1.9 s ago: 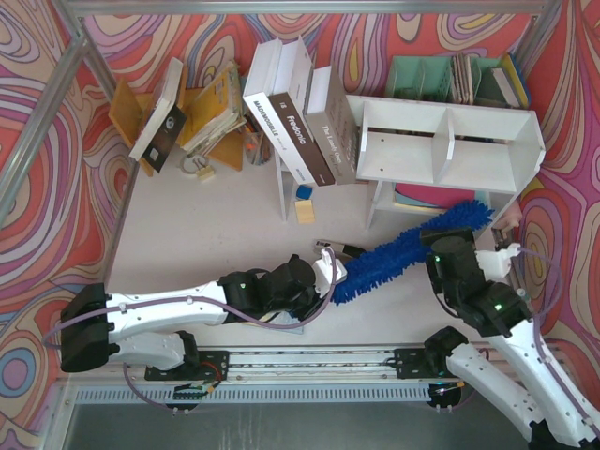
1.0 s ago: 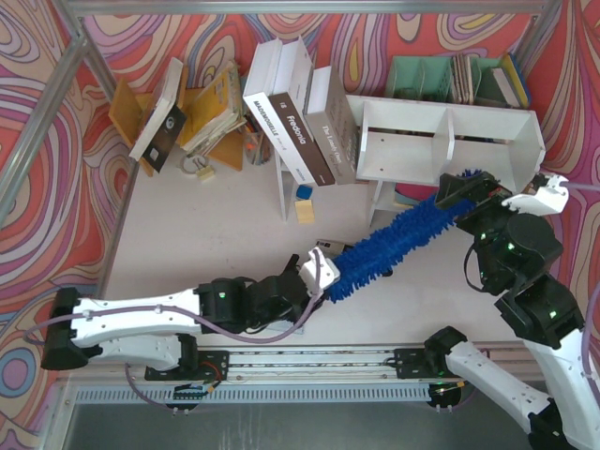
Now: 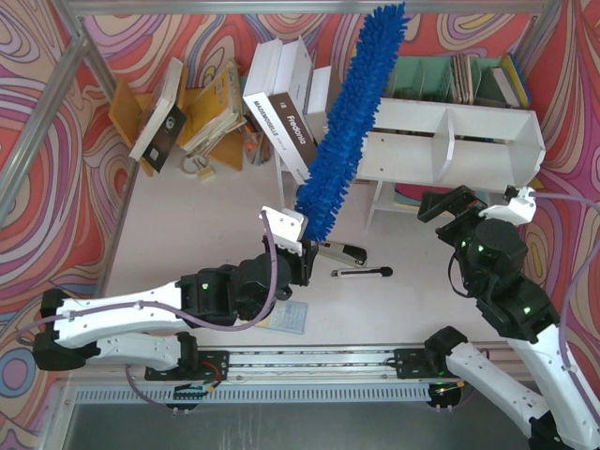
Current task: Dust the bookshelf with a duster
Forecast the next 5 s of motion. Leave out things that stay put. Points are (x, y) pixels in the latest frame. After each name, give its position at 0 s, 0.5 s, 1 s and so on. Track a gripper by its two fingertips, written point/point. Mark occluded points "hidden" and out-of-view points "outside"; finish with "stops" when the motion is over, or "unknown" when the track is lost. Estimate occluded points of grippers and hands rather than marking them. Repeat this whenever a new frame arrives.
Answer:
blue fluffy duster: (348, 130) (353, 140) (356, 144) (353, 132) (364, 149) (359, 131) (336, 117) (308, 127) (295, 135) (324, 162) (340, 193)
robot's left gripper: (308, 242)/(318, 247) (319, 251)/(329, 255) (320, 247)/(330, 250) (321, 237)/(331, 240) (330, 252)/(339, 256) (324, 235)/(334, 239) (299, 226)/(308, 231) (271, 241)/(280, 247) (266, 239)/(275, 244) (273, 251)/(282, 256) (282, 265)/(290, 271)
robot's right gripper: (426, 193)/(455, 210) (427, 194)/(455, 213) (428, 196)/(454, 216) (428, 200)/(455, 220) (429, 200)/(456, 219) (428, 200)/(455, 219) (429, 200)/(456, 220) (426, 201)/(453, 220) stops

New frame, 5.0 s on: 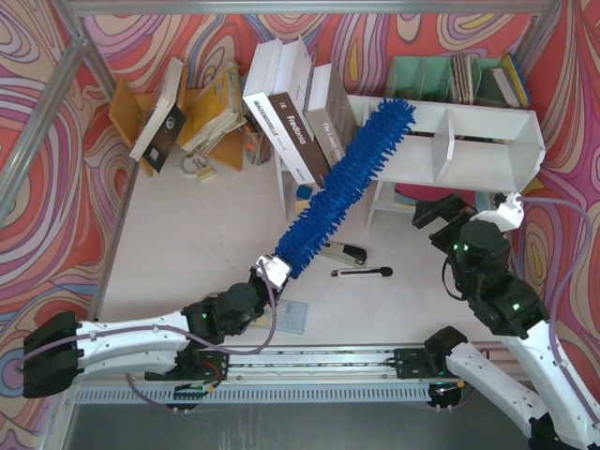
blue fluffy duster: (340, 194) (343, 163) (338, 183) (328, 165) (329, 167) (320, 162) (288, 133) (282, 127) (240, 111) (211, 107) (230, 123)
robot's left gripper: (282, 266)/(290, 272) (285, 251)/(293, 257) (280, 260)/(287, 266) (277, 255)/(285, 261) (279, 254)/(287, 260) (283, 246)/(291, 251) (262, 234)/(271, 239) (261, 235)/(271, 238) (248, 221)/(258, 224) (220, 221)/(231, 222) (222, 228)/(232, 229)
robot's right gripper: (421, 202)/(448, 221) (419, 202)/(447, 221) (417, 205)/(445, 223) (415, 216)/(448, 224) (412, 222)/(446, 227) stops

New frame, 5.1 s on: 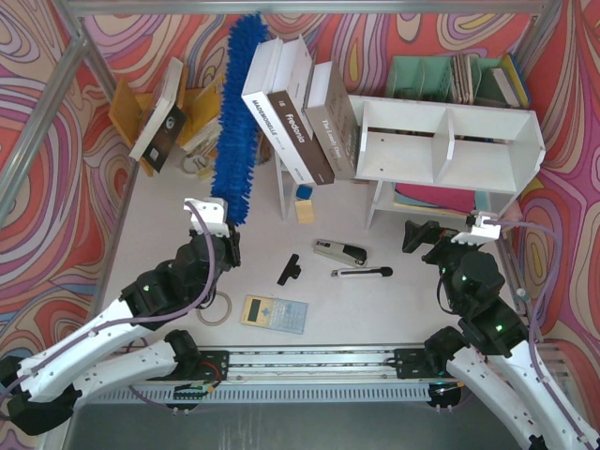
blue fluffy duster: (238, 128) (250, 142) (250, 143) (246, 138) (234, 136) (217, 115) (234, 113) (256, 116) (246, 115) (225, 112) (204, 113)
robot's left gripper: (229, 232)/(239, 233) (240, 239)/(250, 240) (230, 230)/(240, 231) (240, 240)/(249, 241) (224, 236)/(234, 236) (229, 232)/(238, 233) (245, 231)/(252, 234) (275, 229)/(283, 231) (260, 223)/(268, 225) (237, 225)/(246, 227) (224, 224)/(233, 224)

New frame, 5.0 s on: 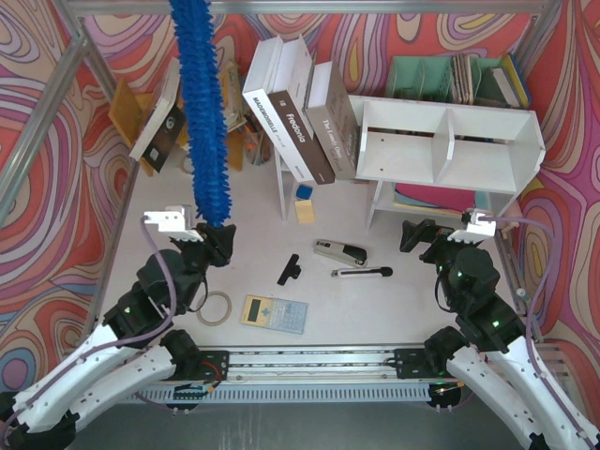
blue fluffy duster: (203, 113) (226, 144) (248, 175) (270, 206) (259, 158) (262, 168) (264, 171) (263, 168) (269, 198) (270, 201) (270, 193)
robot's left gripper: (226, 225)/(235, 225) (247, 247)/(256, 248) (255, 271)/(263, 271) (254, 286)/(262, 286) (251, 245)/(260, 245) (252, 259)/(261, 260) (251, 277)/(259, 277) (251, 258)/(260, 259) (251, 290)/(259, 291) (254, 277)/(262, 277) (261, 281)/(269, 281)

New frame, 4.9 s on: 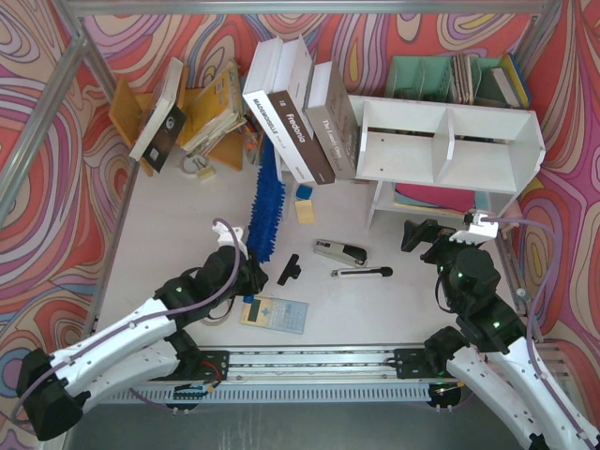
blue fluffy duster: (269, 188) (272, 211) (261, 171) (265, 176) (270, 207) (264, 180) (256, 165) (246, 157) (205, 118) (261, 125) (284, 128)
robot's left gripper: (260, 277)/(268, 277) (261, 296)/(269, 296) (254, 260)/(262, 261) (257, 265)/(265, 266) (255, 292)/(263, 292) (255, 262)/(263, 262) (249, 252)/(258, 253) (245, 253)/(254, 254) (210, 236)/(219, 238) (249, 239)/(257, 244) (263, 241)/(270, 247)

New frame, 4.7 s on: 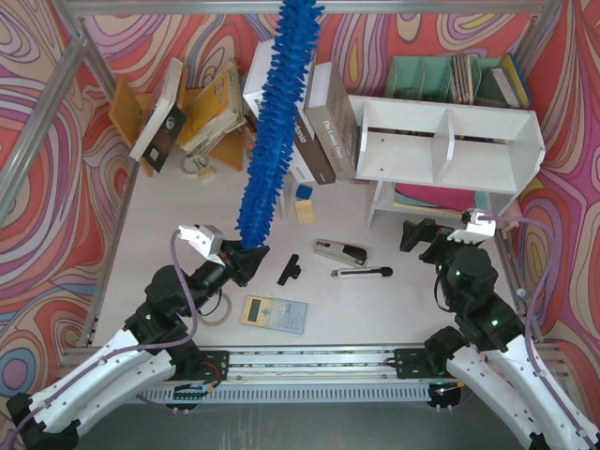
blue fluffy duster: (277, 127) (289, 130) (304, 138) (309, 146) (310, 136) (322, 153) (337, 178) (327, 154) (342, 177) (348, 145) (356, 113)
robot's left gripper: (262, 241)/(269, 246) (258, 239)/(265, 245) (276, 246)/(282, 252) (283, 253)/(289, 259) (277, 248)/(283, 254) (288, 260)/(293, 266) (292, 270)/(297, 276) (287, 255)/(292, 261) (292, 267)/(297, 273) (309, 240)/(316, 245) (340, 213)/(350, 215)

